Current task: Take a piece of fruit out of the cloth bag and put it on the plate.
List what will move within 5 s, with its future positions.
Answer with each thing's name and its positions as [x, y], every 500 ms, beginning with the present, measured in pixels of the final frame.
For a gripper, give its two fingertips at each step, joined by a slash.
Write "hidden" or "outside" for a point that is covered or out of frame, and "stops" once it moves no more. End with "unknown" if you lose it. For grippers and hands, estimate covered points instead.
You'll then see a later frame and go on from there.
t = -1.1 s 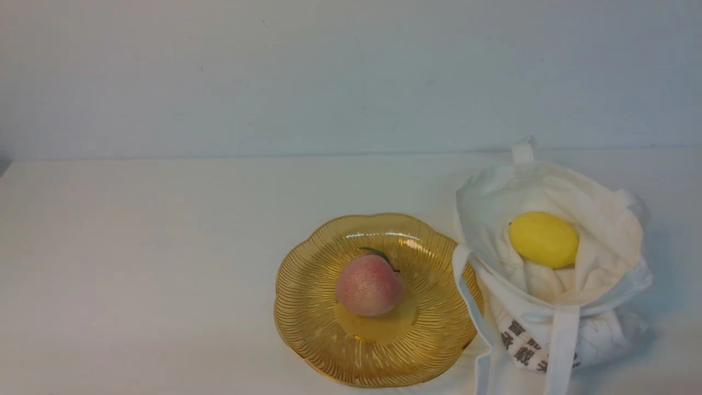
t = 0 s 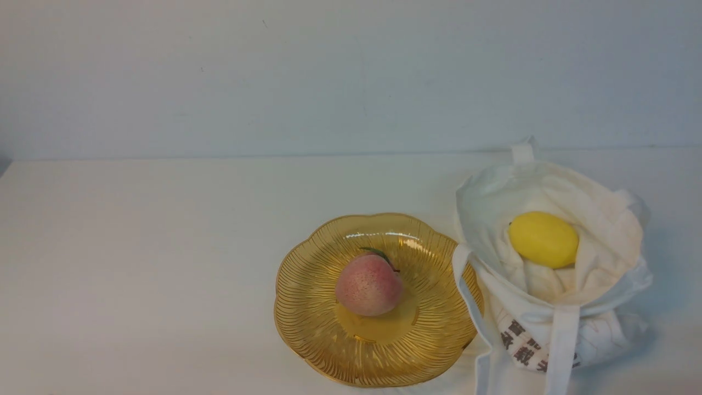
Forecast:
yellow lemon: [544, 239] [544, 239] [544, 239] [544, 239] [544, 239] [544, 240] [542, 242] [536, 217] [518, 177] [444, 233] [426, 297]
robot's right gripper: outside outside outside outside [579, 219]/[586, 218] [525, 214]/[567, 198] [525, 245]/[566, 228] [530, 250]/[566, 235] [512, 173]/[554, 165] [410, 266]/[447, 247] [417, 307]/[457, 288]

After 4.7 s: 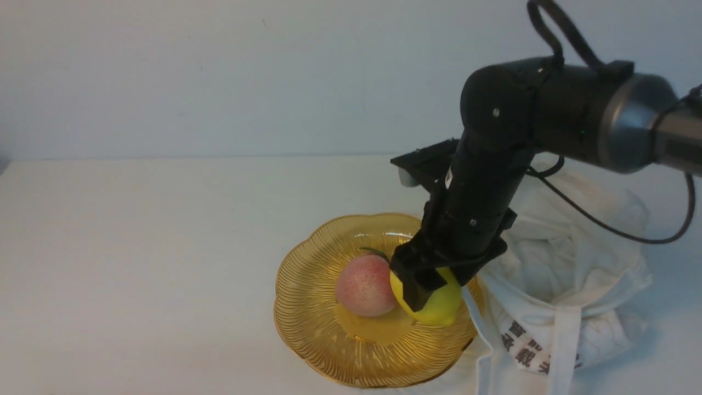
robot's right gripper: [416, 298]/[453, 277] [414, 307]/[463, 285] [450, 209]/[489, 192] outside outside outside outside outside outside stops

